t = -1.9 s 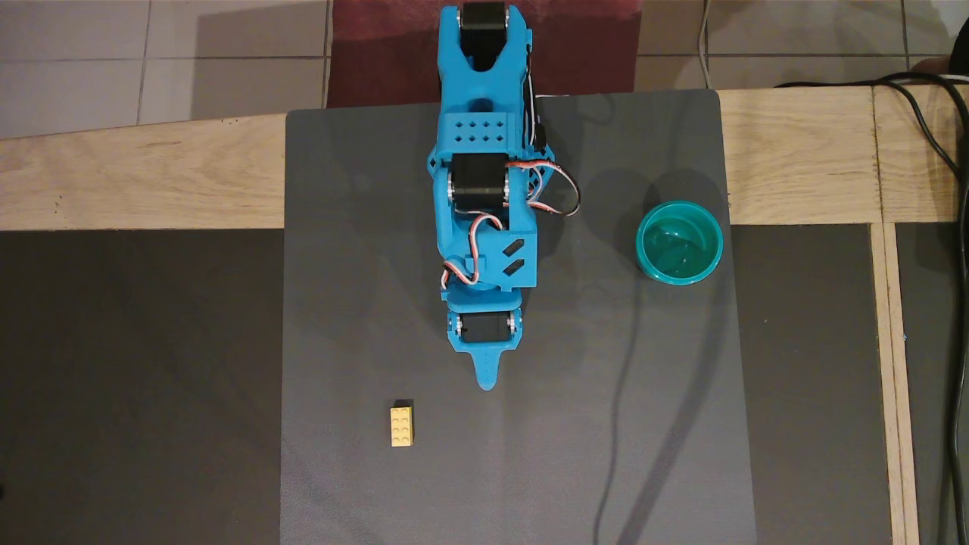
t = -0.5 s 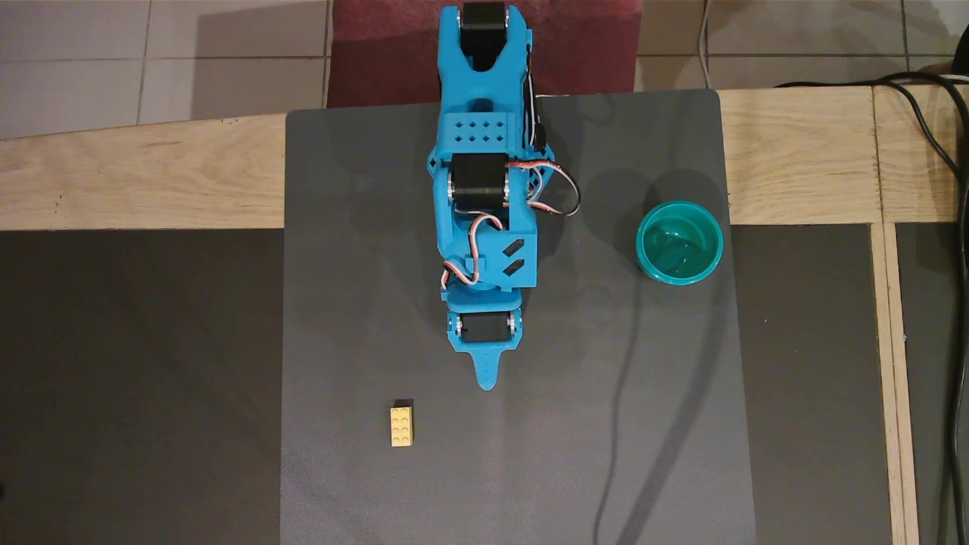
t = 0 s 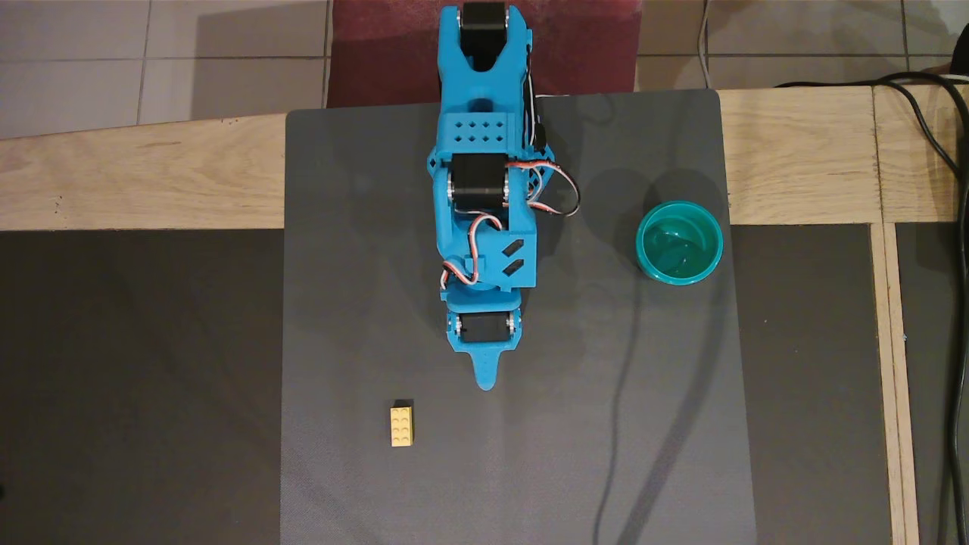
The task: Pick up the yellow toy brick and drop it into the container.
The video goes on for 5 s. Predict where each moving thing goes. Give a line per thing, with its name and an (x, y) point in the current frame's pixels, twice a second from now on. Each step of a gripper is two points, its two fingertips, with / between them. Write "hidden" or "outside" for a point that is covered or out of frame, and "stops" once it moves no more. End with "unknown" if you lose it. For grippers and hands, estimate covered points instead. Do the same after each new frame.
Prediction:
blue robot gripper: (486, 383)/(486, 389) (503, 391)/(504, 397) (496, 457)/(498, 464) (469, 484)/(473, 490) (440, 457)/(447, 462) (411, 430)/(421, 434) (392, 415)/(404, 418) (383, 408)/(430, 421) (381, 407)/(452, 421) (383, 414)/(454, 421) (383, 420)/(440, 423)

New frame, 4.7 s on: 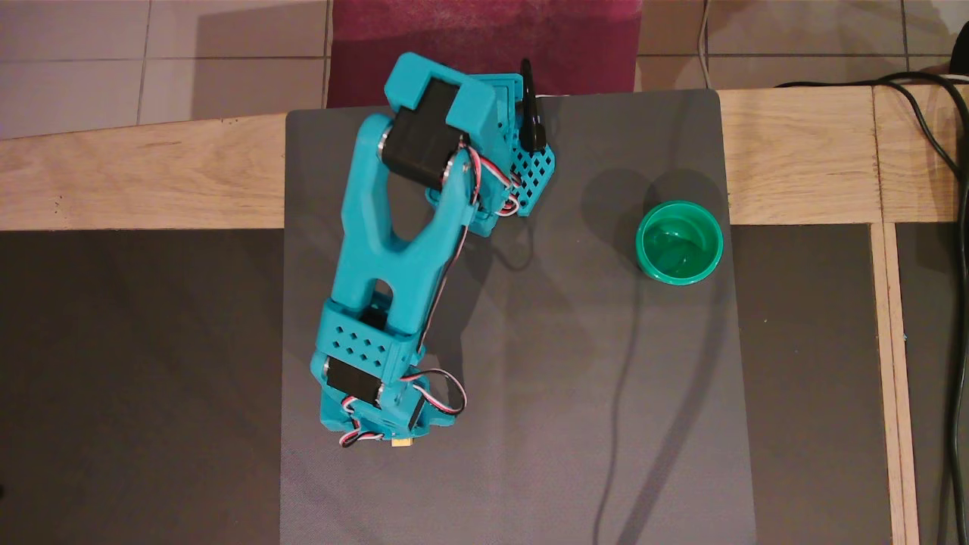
yellow toy brick: (401, 425) hidden hidden (395, 425) hidden (597, 416) (759, 257) (716, 226) (695, 226) hidden hidden
blue robot gripper: (383, 418)/(453, 421) (383, 421)/(432, 424) (383, 425)/(411, 426) (385, 419)/(407, 422) (409, 428)/(433, 433) (584, 407)/(612, 413) (743, 259)/(769, 244) (704, 229)/(727, 213) (683, 229)/(705, 213) (658, 287)/(677, 280) (629, 384)/(642, 390)

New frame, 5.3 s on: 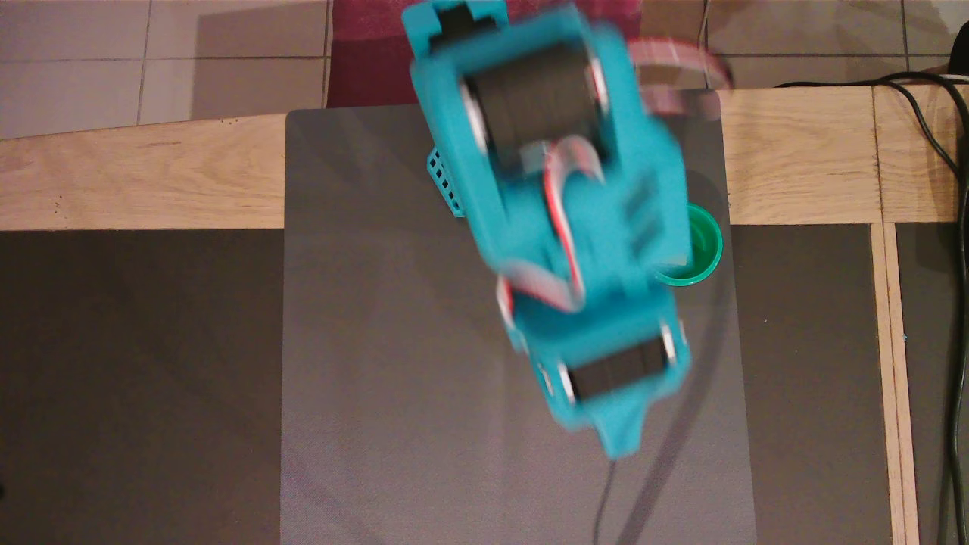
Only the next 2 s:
blue robot gripper: (612, 442)/(621, 456) (506, 363)/(509, 371) (496, 382)/(498, 388) stops

